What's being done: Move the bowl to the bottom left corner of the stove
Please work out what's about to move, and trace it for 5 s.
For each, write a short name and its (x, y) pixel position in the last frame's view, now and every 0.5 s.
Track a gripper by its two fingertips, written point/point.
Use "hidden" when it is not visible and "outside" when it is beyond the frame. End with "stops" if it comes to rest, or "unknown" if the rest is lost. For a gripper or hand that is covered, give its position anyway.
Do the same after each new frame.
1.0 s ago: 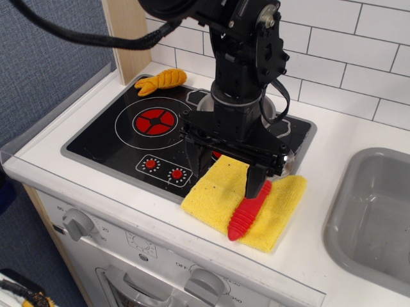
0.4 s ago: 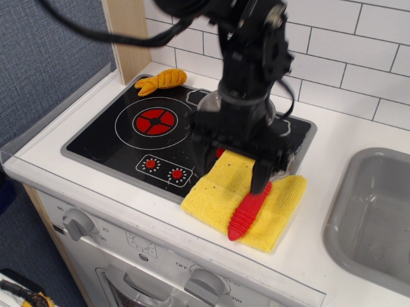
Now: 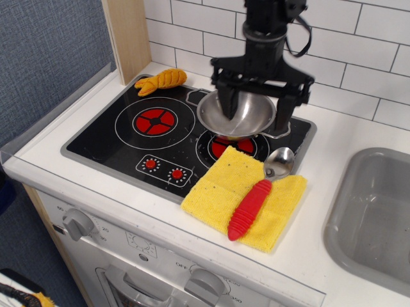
silver metal bowl: (236, 114) (236, 114) (236, 114) (233, 109) (227, 109) (161, 106) (104, 112) (96, 122) (88, 129) (100, 130) (110, 131)
black robot gripper: (229, 119)/(280, 130) (240, 111)/(287, 118) (245, 124)/(291, 130) (254, 122)/(275, 125) (254, 110)/(265, 113) (188, 105)/(200, 107) (130, 110)/(141, 111) (121, 119)/(133, 121) (112, 125)/(124, 127) (123, 129)/(141, 132) (119, 125)/(163, 132)

